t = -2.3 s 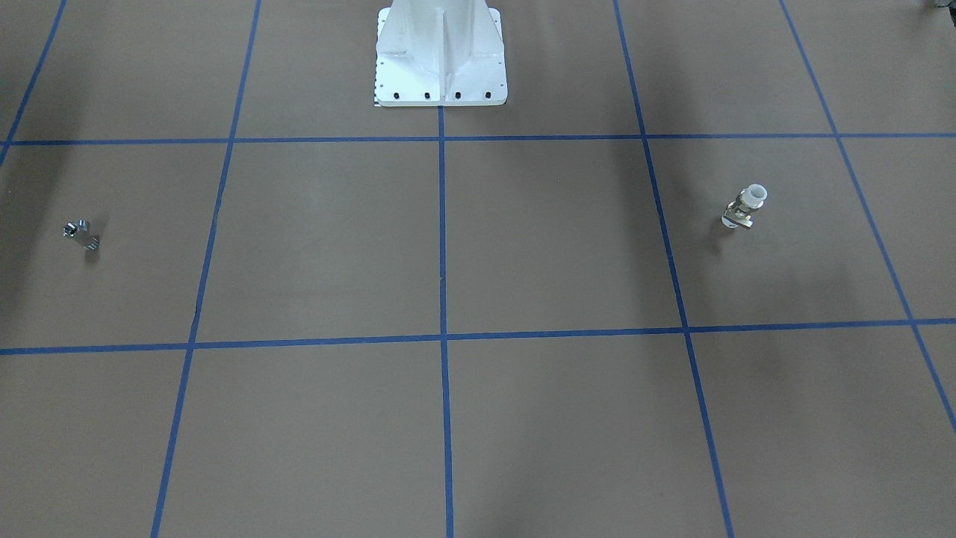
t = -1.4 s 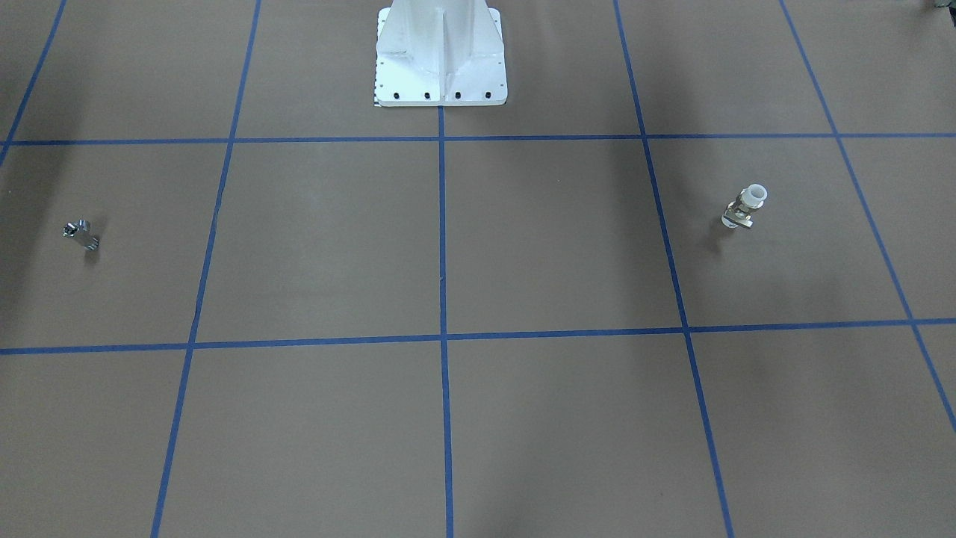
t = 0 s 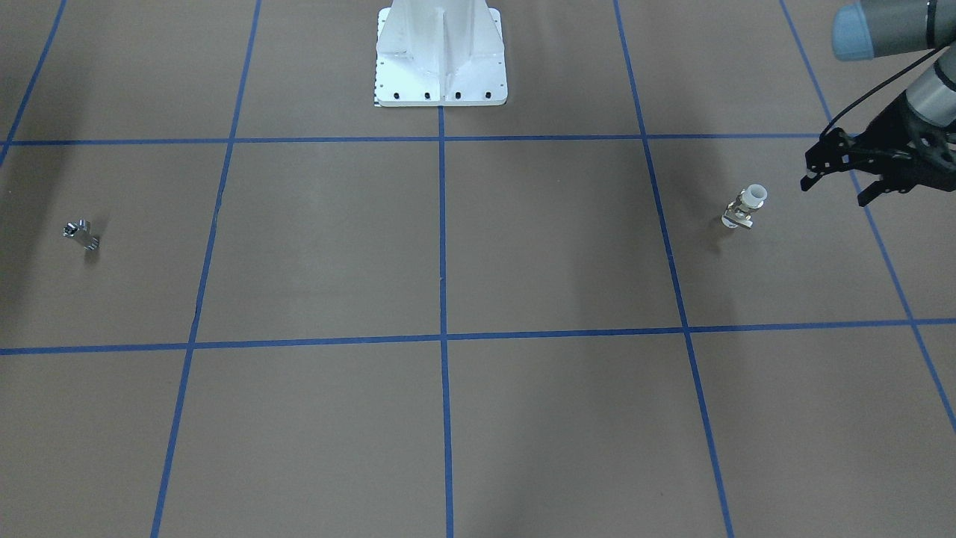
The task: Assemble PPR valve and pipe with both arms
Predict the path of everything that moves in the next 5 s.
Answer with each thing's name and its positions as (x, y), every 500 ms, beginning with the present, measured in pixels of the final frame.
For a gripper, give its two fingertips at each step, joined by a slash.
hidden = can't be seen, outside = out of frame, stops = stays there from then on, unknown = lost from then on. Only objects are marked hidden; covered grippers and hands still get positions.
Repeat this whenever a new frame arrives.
white and brass PPR valve: (744, 208) (744, 208) (744, 208) (744, 208) (743, 207) (740, 205) (736, 203) (686, 197) (589, 201) (474, 213) (432, 223)
robot's left gripper: (844, 195)/(792, 182) (779, 198)/(730, 188) (763, 198)/(715, 188) (760, 199)/(715, 191) (756, 200)/(715, 193) (749, 201)/(720, 196) (743, 199)/(720, 194) (706, 190)/(681, 186) (578, 172)/(553, 171) (464, 191)/(439, 194) (445, 218)/(420, 221)

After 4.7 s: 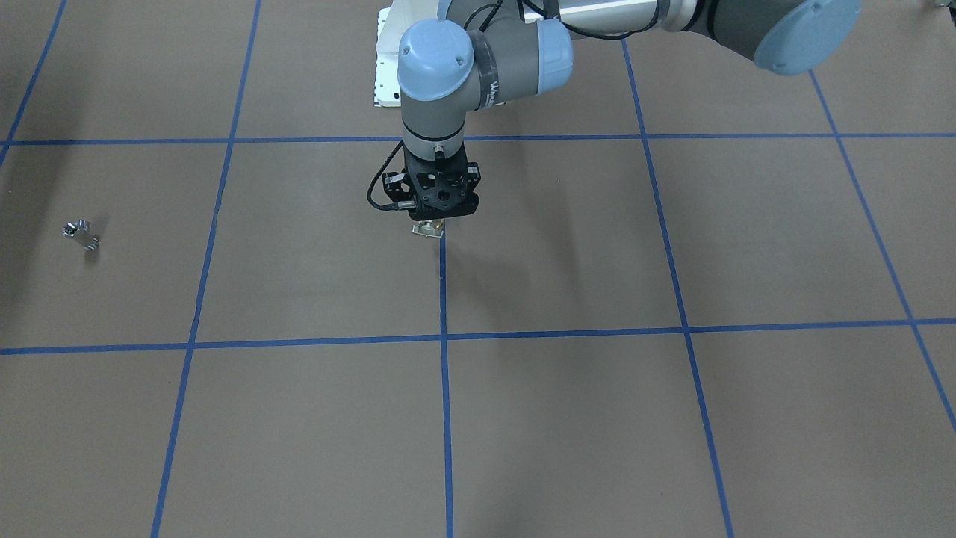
white and brass PPR valve: (429, 218) (434, 227) (439, 235) stops
robot's left gripper: (446, 206)/(421, 209) (448, 221)/(423, 224) (453, 225)/(429, 227) (460, 223)/(422, 226) (471, 211)/(418, 215) (568, 172)/(510, 167) (739, 173)/(678, 160) (883, 175)/(821, 151) (898, 174)/(836, 150) stops
robot's right gripper: outside outside outside outside outside outside outside outside (41, 216)/outside (84, 227)/(25, 227) (100, 229)/(45, 230)

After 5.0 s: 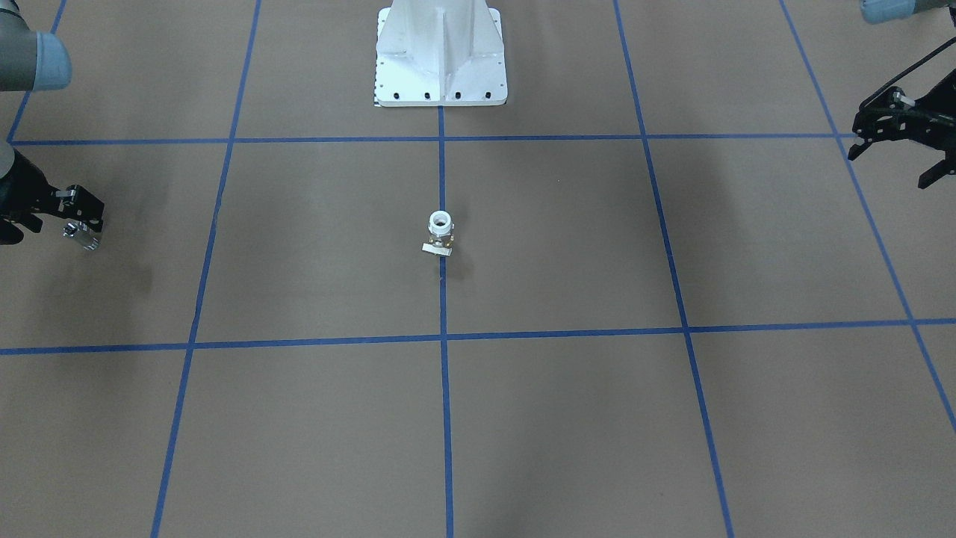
small chrome pipe fitting: (81, 235) (81, 235) (83, 235) (110, 242) (145, 248) (237, 245) (328, 223) (385, 220) (440, 218) stops
robot's left gripper: (898, 175)/(836, 150) (897, 175)/(836, 150) (897, 175)/(836, 150) (898, 175)/(837, 151) outside/(898, 154) outside/(952, 182) stops
robot's right gripper: (100, 229)/(44, 229) (102, 233)/(51, 233) (94, 236)/(68, 236) (102, 234)/(84, 235) (148, 249)/(130, 249) (238, 244)/(220, 242) (335, 221)/(317, 218) (416, 216)/(398, 211) (449, 218)/(432, 212) stops

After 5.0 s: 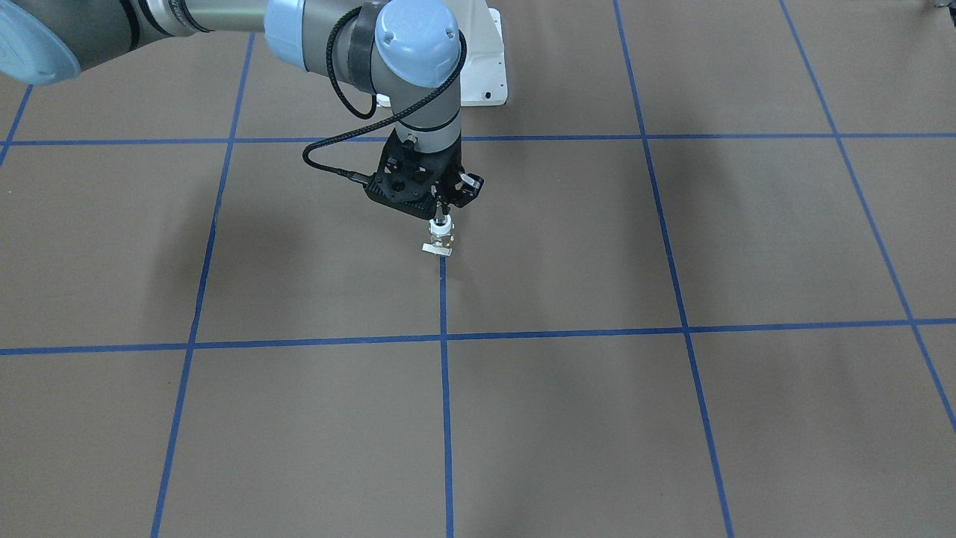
robot's left gripper: outside/(952, 184) outside/(952, 185) outside/(952, 185) outside/(952, 185) outside/(952, 185) outside/(952, 185) outside/(952, 185) outside/(952, 185) outside/(952, 178) outside outside
robot's right gripper: (446, 212)/(430, 206) (448, 210)/(431, 204) (447, 211)/(431, 206) (448, 211)/(432, 205) (446, 214)/(429, 208) (445, 216)/(428, 211) (448, 219)/(428, 213) (464, 221)/(411, 205) (422, 253)/(363, 233) (226, 296)/(158, 284) outside

